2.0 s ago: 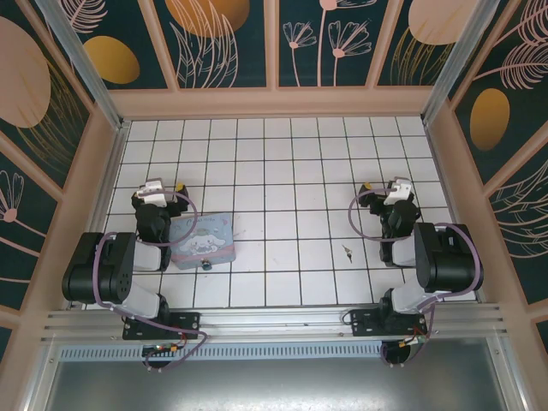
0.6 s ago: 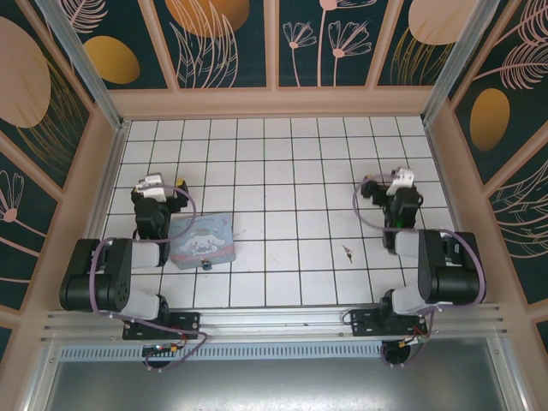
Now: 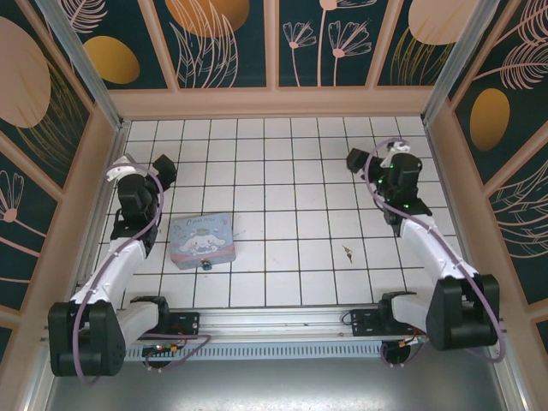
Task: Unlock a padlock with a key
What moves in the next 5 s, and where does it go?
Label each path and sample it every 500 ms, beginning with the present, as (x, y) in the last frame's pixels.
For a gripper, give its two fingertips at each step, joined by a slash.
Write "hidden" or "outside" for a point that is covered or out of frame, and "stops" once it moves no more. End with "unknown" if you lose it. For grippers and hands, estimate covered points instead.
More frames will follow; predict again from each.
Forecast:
light blue cartoon tin box: (202, 241) (202, 241) (202, 241) (215, 241) (236, 230) (257, 219) stops
small metal padlock: (206, 266) (206, 266) (206, 266) (222, 265) (238, 255) (255, 244) stops
robot's left gripper: (135, 175)/(158, 156) (144, 210)/(167, 190) (158, 231)/(179, 211) (183, 236)/(203, 217) (212, 223)/(234, 207) (228, 207)/(250, 193) (219, 193)/(244, 181) (220, 197)/(244, 187) (215, 195)/(240, 185) (219, 195)/(243, 186) (220, 195)/(244, 186)
robot's right gripper: (354, 151)/(381, 159) (287, 206)/(309, 207) (239, 223)/(259, 221) (229, 226)/(244, 225) (262, 212)/(271, 213) (276, 205)/(290, 210) (313, 207)/(332, 215) (329, 235)/(349, 243) (333, 240)/(353, 249) (323, 245)/(341, 253) (327, 240)/(346, 248)

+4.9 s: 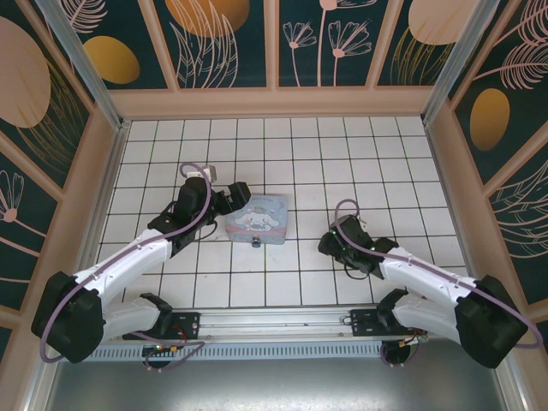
small keys on a ring: hidden (339, 254) (339, 254) hidden hidden hidden hidden (285, 186) (278, 182) (277, 183) (281, 190)
robot's left gripper: (220, 195)/(244, 186) (222, 196)/(246, 187) (225, 199)/(249, 190) (226, 198)/(250, 189) (226, 197)/(250, 188) (226, 198)/(249, 189) (231, 201)/(251, 190) (244, 191)/(249, 171) (249, 178)/(244, 161) (253, 181)/(246, 165) (254, 176)/(258, 165)
robot's right gripper: (324, 244)/(343, 252) (333, 238)/(351, 245) (332, 244)/(347, 248) (330, 250)/(343, 252) (335, 251)/(339, 251) (330, 245)/(330, 245) (320, 232)/(320, 232) (296, 195)/(296, 195) (283, 178)/(283, 178) (270, 176)/(270, 176) (292, 182)/(292, 182)

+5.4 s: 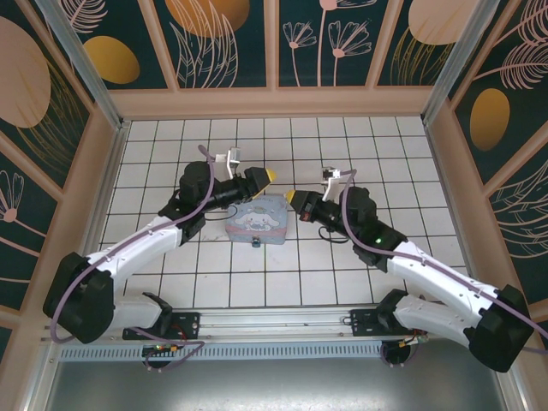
robot's left gripper: (268, 180)/(274, 173) (274, 183)/(278, 177) (273, 189)/(277, 183) (276, 187)/(276, 187) (266, 196)/(271, 186) (256, 196)/(260, 180) (253, 211)/(261, 193) (255, 215)/(261, 197) (257, 205)/(259, 189) (258, 198)/(258, 186) (258, 194)/(258, 189)
robot's right gripper: (290, 192)/(290, 192) (284, 196)/(284, 196) (283, 195)/(283, 195) (280, 194)/(281, 194) (281, 194)/(281, 194) (281, 195)/(281, 195) (278, 213)/(279, 213) (266, 202)/(266, 202) (259, 195)/(259, 195) (252, 200)/(253, 200) (259, 198)/(259, 198)

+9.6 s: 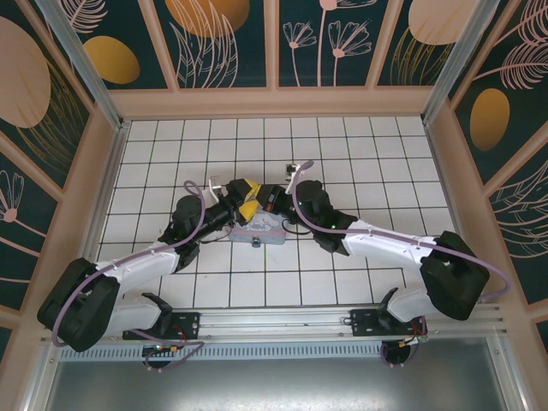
robot's left gripper: (257, 200)/(256, 183) (253, 195)/(253, 189) (251, 191)/(250, 190) (251, 192)/(251, 192) (255, 185)/(255, 185) (255, 184)/(256, 184) (249, 187)/(255, 180) stops
robot's right gripper: (256, 188)/(256, 188) (258, 190)/(258, 190) (258, 189)/(258, 189) (266, 188)/(275, 191) (264, 189)/(271, 194) (260, 190)/(262, 192) (262, 191)/(262, 191) (263, 190)/(263, 190) (261, 193)/(261, 193) (257, 193)/(257, 193) (253, 192)/(254, 192)

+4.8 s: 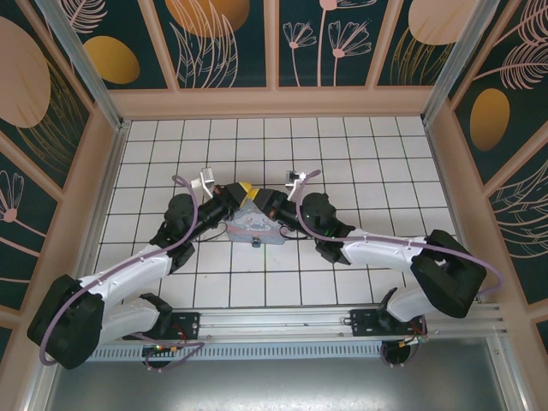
small keys on a ring: (248, 194) (252, 196) (253, 196) (252, 195) (251, 194) (252, 194) (252, 196) (252, 206) (251, 216) (250, 224) hidden
robot's left gripper: (249, 184)/(249, 183) (248, 189)/(250, 180) (249, 185)/(250, 181) (248, 192)/(250, 182) (249, 188)/(249, 185) (249, 186)/(249, 186) (249, 187)/(249, 186) (249, 190)/(250, 184) (248, 188)/(248, 186) (226, 196)/(233, 182) (209, 193)/(215, 176)
robot's right gripper: (252, 191)/(253, 192) (259, 195)/(259, 195) (258, 195)/(258, 195) (259, 193)/(259, 193) (256, 192)/(256, 192) (254, 191)/(258, 193) (258, 188)/(261, 191) (255, 191)/(255, 191) (256, 192)/(256, 192) (236, 203)/(246, 205) (240, 217)/(253, 216)

